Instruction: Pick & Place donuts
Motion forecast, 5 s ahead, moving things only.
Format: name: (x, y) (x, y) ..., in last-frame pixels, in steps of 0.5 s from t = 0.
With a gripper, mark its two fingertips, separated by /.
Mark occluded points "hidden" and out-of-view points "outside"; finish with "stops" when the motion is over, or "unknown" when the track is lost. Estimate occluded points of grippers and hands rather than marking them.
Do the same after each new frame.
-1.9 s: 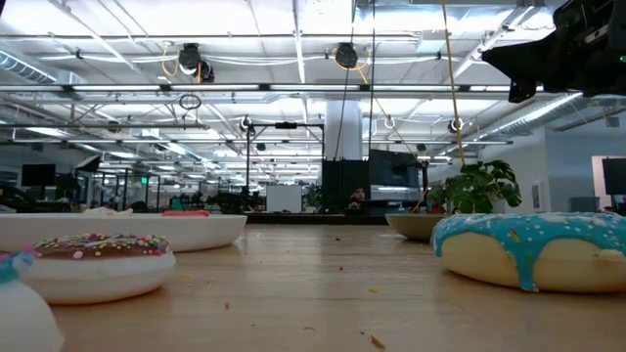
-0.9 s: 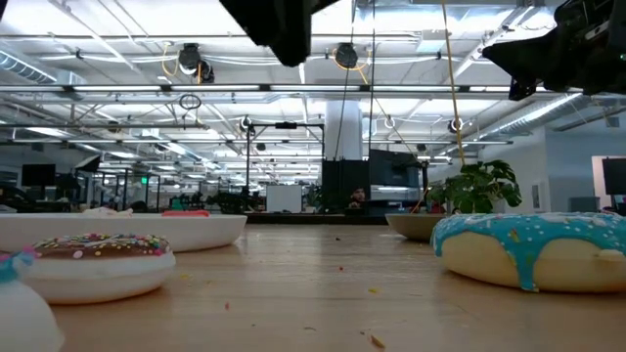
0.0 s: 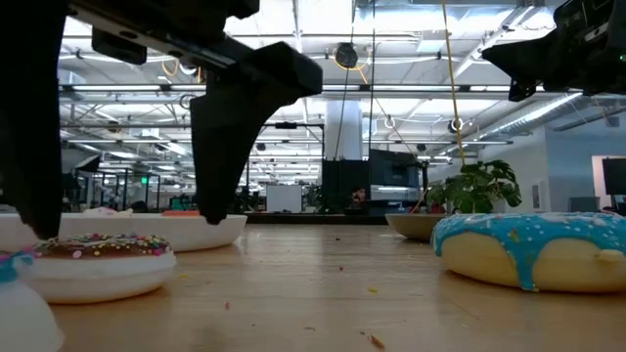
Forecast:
chocolate sprinkled donut: (96, 268) (96, 268) (96, 268) (106, 263) hidden hidden hidden (88, 5) (103, 12) (122, 20) (138, 45)
robot's left gripper: (197, 218)/(24, 228) (186, 236)/outside (184, 277)/outside (171, 281)/(20, 306) (172, 175)/(89, 169) outside outside (106, 24)/(85, 6) (111, 37)/(93, 22) (121, 39)/(102, 23) (153, 71)/(136, 58)

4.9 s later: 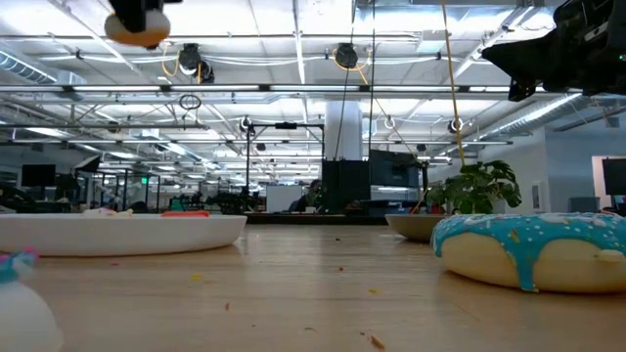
chocolate sprinkled donut: (137, 26) (146, 115) (152, 179) (136, 219) (139, 228) stops
robot's left gripper: (153, 53)/(138, 38) (163, 136)/(133, 134) (154, 203)/(124, 208) (146, 230)/(116, 238) (170, 229)/(128, 237) (167, 128)/(121, 113) (147, 65)/(142, 62) (153, 64)/(146, 61) (120, 48)/(114, 45) (105, 19)/(104, 18) outside

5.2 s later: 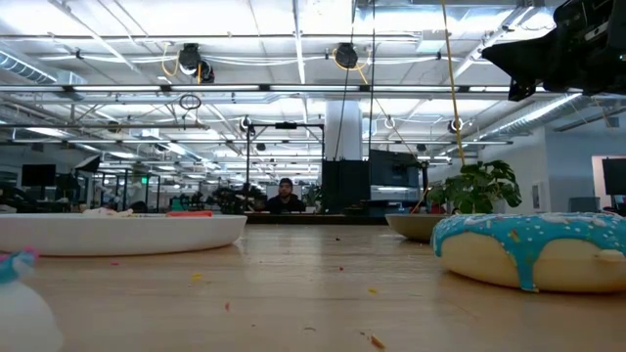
white donut with blue icing and pink sprinkles: (5, 309) (5, 309) (5, 309) (5, 309) (5, 309) (5, 309) (5, 309) (7, 308) (10, 308) (13, 307) (34, 215)
robot's left gripper: outside outside outside outside (159, 13)/outside (198, 78)/outside (153, 176)/outside (177, 175)/outside (117, 166)/outside (145, 286)/outside (62, 312)/outside

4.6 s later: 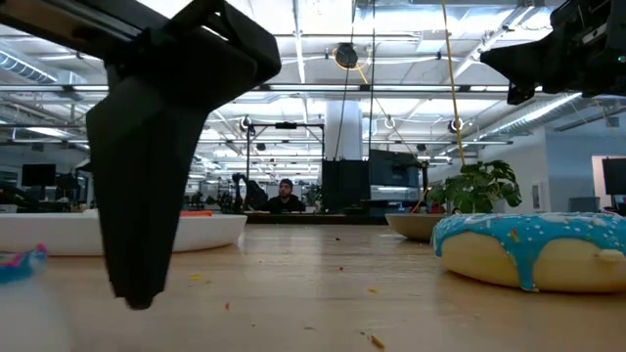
white donut with blue icing and pink sprinkles: (14, 307) (39, 192) (64, 77) hidden hidden hidden hidden (64, 127) (59, 118) (61, 119) (65, 119)
robot's left gripper: (138, 291)/outside (44, 316)/outside (124, 165)/outside (99, 3)/outside outside outside (72, 66)/(56, 58) (88, 140)/(68, 135) (78, 130)/(54, 123) stops

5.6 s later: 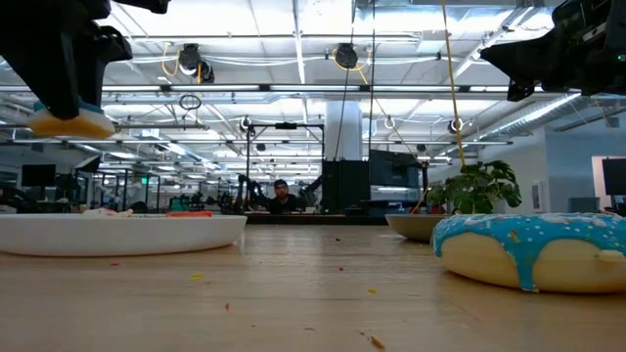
white donut with blue icing and pink sprinkles: (71, 119) (66, 198) (60, 207) (54, 217) stops
robot's left gripper: (89, 129)/(67, 122) (84, 199)/(59, 199) (85, 232)/(60, 237) (99, 230)/(47, 239) (106, 215)/(43, 215) (104, 178)/(60, 169) (56, 135)/(53, 134) (149, 28)/(149, 27) outside outside (179, 57)/(179, 57)

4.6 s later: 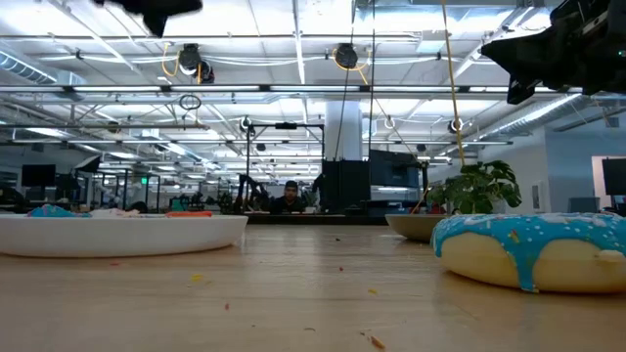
robot's left gripper: outside (172, 60)/(172, 60) (162, 104)/(161, 104) (167, 115)/(166, 115) (168, 114)/(167, 114) (168, 112)/(167, 112) (170, 114)/(169, 113) (171, 109)/(170, 109) (170, 116)/(169, 115) stops
robot's right gripper: (486, 51)/(486, 51) (486, 52)/(486, 52) (485, 54)/(485, 54) (473, 67)/(473, 67) (444, 51)/(444, 51) outside (497, 45)/(497, 45) (417, 89)/(417, 89) (416, 90)/(407, 103) (457, 151)/(416, 163) (486, 222)/(437, 217)

